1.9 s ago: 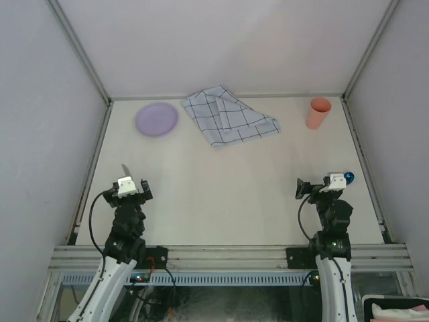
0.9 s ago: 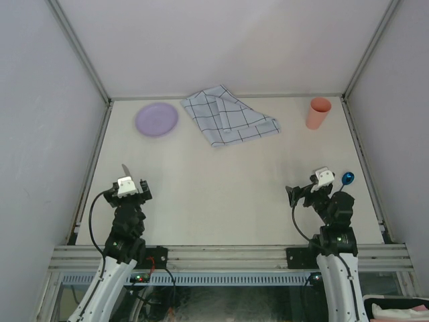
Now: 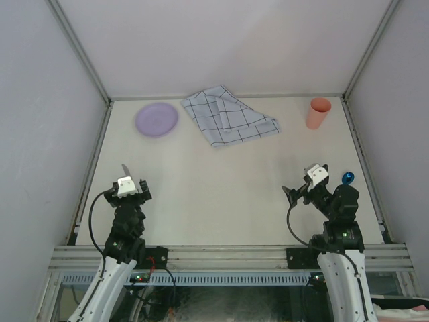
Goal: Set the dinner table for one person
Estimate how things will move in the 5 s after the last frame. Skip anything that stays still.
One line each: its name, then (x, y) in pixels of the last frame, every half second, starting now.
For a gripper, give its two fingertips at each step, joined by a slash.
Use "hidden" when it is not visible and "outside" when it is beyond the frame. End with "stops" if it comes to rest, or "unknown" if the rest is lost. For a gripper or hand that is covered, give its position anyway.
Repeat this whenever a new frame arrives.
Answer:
robot's left gripper: (117, 186)/(140, 180) (117, 186)/(140, 180) (118, 185)/(140, 180) (117, 186)/(140, 180) (117, 186)/(141, 180) (102, 182)/(127, 173) (99, 187)/(124, 178) (104, 187)/(130, 181) stops
robot's right gripper: (282, 186)/(303, 170) (282, 188)/(303, 172) (266, 173)/(283, 152) (251, 144)/(269, 124) (228, 132)/(242, 115) (215, 119)/(230, 106) (215, 120)/(229, 107) (226, 114)/(240, 102) (222, 116)/(223, 115) (222, 120)/(231, 109) (236, 117)/(236, 116)

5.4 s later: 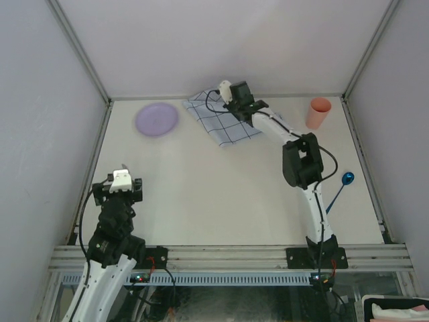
light blue checked cloth: (229, 117) (239, 122) (240, 131) (244, 141) (249, 138) (255, 136) (261, 137) (252, 148) (239, 168) (225, 189) (225, 191)
robot's left gripper: (104, 183)/(131, 180) (121, 166)/(142, 173) (146, 138)/(167, 152) (191, 107)/(203, 125) (201, 134)/(207, 153) (219, 138)/(223, 155) (222, 143)/(222, 143) (201, 126)/(201, 126) (165, 142)/(165, 142) (162, 164)/(162, 164) (190, 163)/(190, 163)
robot's right gripper: (239, 111)/(240, 111) (240, 95)/(240, 95) (240, 105)/(241, 105) (244, 121)/(245, 120) (256, 113)/(256, 113) (258, 108)/(259, 108) (277, 106)/(278, 106) (296, 108)/(296, 107) (282, 135)/(282, 134) (276, 158)/(276, 158) (270, 163)/(270, 162)

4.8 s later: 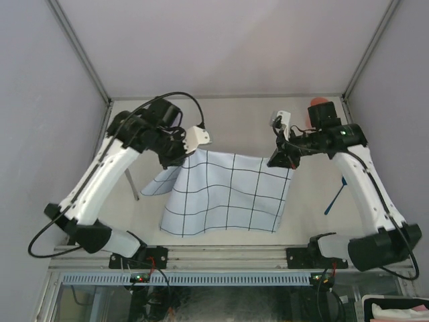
light blue checked cloth: (223, 192) (230, 189) (233, 188) (234, 188) (235, 188) (235, 188) (234, 188) (228, 187) (218, 184) stops
robot's left gripper: (181, 164)/(181, 164) (202, 160)/(203, 161) (198, 141)/(203, 156) (156, 144)/(167, 165) (166, 147)/(180, 164) (174, 163)/(189, 175) (181, 172)/(181, 172) (176, 145)/(176, 145) (164, 167)/(164, 167) (147, 150)/(160, 161) (137, 152)/(154, 168)
robot's right gripper: (268, 164)/(268, 163) (275, 154)/(276, 152) (278, 141)/(285, 129) (260, 177)/(265, 159) (262, 177)/(267, 158) (264, 181)/(269, 162) (264, 182)/(269, 162) (262, 188)/(266, 169) (260, 192)/(263, 173) (259, 195)/(261, 176) (254, 196)/(256, 175)

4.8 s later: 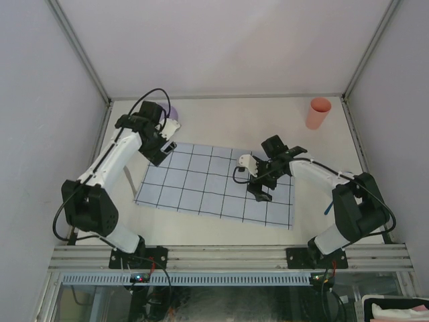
robot's left gripper: (141, 149)/(157, 164) (139, 161)/(154, 177) (137, 159)/(153, 175) (137, 159)/(152, 174) (153, 145)/(165, 160) (162, 134)/(171, 149) (161, 137)/(168, 152) (160, 139)/(167, 154) (159, 145)/(167, 159) (157, 144)/(164, 159) (154, 146)/(163, 162)
robot's right gripper: (256, 200)/(259, 179) (254, 199)/(256, 180) (259, 200)/(258, 180) (261, 200)/(258, 180) (270, 162)/(276, 143) (270, 159)/(276, 143) (266, 166)/(271, 151) (267, 167)/(270, 156) (270, 161)/(270, 160) (272, 157)/(272, 157) (274, 149)/(274, 149)

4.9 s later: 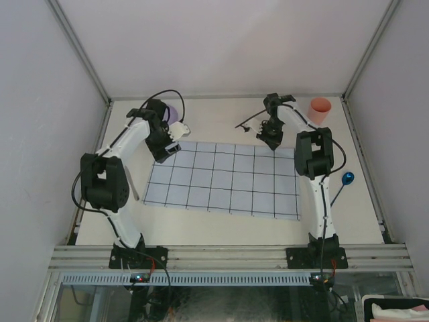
robot's right gripper: (274, 150)/(274, 149) (273, 147)/(273, 147) (264, 144)/(264, 144) (265, 145)/(265, 144) (267, 145)/(267, 145) (269, 147)/(269, 146) (270, 146)/(270, 146) (270, 146)/(270, 146) (269, 146)/(269, 145) (269, 146)/(269, 145) (271, 140)/(273, 127)

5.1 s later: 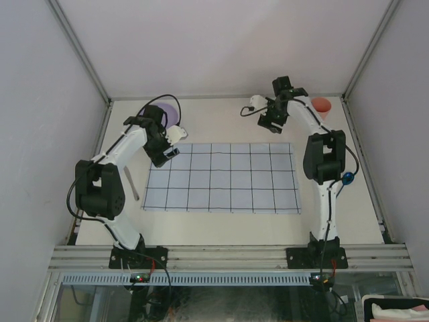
robot's left gripper: (151, 150)/(161, 166) (124, 136)/(141, 151) (119, 151)/(140, 162) (114, 160)/(137, 170) (113, 166)/(136, 177) (113, 168)/(136, 178) (112, 173)/(135, 183) (111, 175)/(134, 185) stops
robot's right gripper: (273, 132)/(277, 118) (289, 114)/(309, 97) (284, 135)/(302, 129) (267, 159)/(282, 150) (267, 179)/(276, 160) (270, 136)/(277, 119) (276, 154)/(279, 138) (277, 157)/(280, 142) (276, 154)/(279, 142) (277, 150)/(278, 144) (278, 147)/(279, 147)

